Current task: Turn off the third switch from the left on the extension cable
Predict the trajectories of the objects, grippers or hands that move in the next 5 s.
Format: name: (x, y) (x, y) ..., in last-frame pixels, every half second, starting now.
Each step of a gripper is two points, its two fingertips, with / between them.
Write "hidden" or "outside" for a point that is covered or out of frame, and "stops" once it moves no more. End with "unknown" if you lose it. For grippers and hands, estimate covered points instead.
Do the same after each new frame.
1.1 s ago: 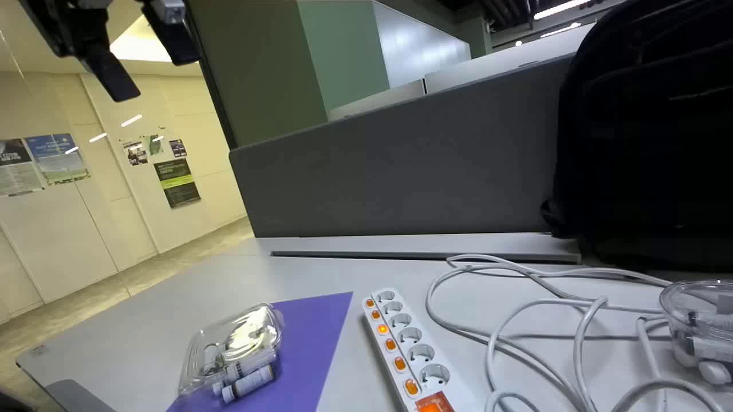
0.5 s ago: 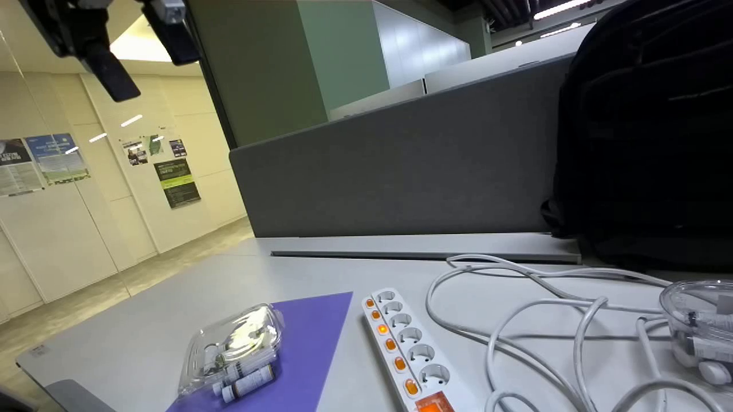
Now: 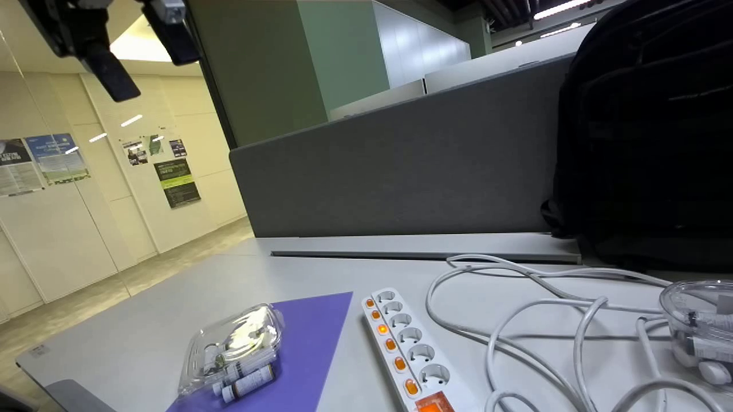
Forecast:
gripper: (188, 60)/(131, 94) (236, 87)/(181, 113) (299, 158)/(247, 166) (327, 215)/(303, 214) (346, 252)/(346, 252) (364, 274)/(364, 274) (368, 279)/(368, 279) (375, 302)/(374, 301) (373, 318)/(372, 318) (378, 322)/(377, 322) (378, 325)/(377, 325)

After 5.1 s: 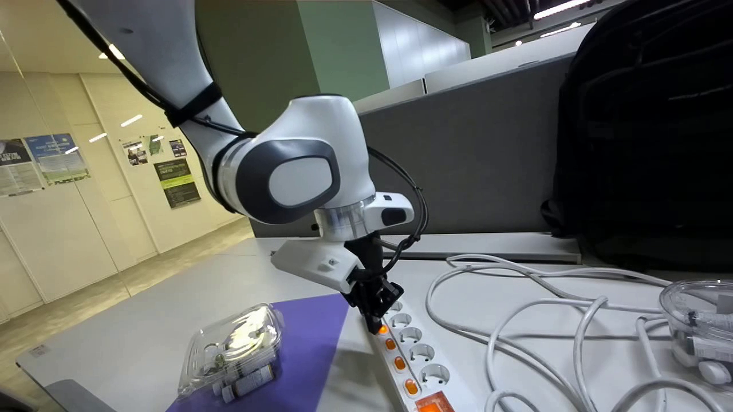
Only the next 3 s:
gripper: (377, 329)/(376, 329) (377, 330)/(377, 330) (381, 328)/(381, 328) (386, 334)/(385, 333) (384, 331)/(384, 331) (367, 280)/(363, 278) (372, 273)/(347, 264)

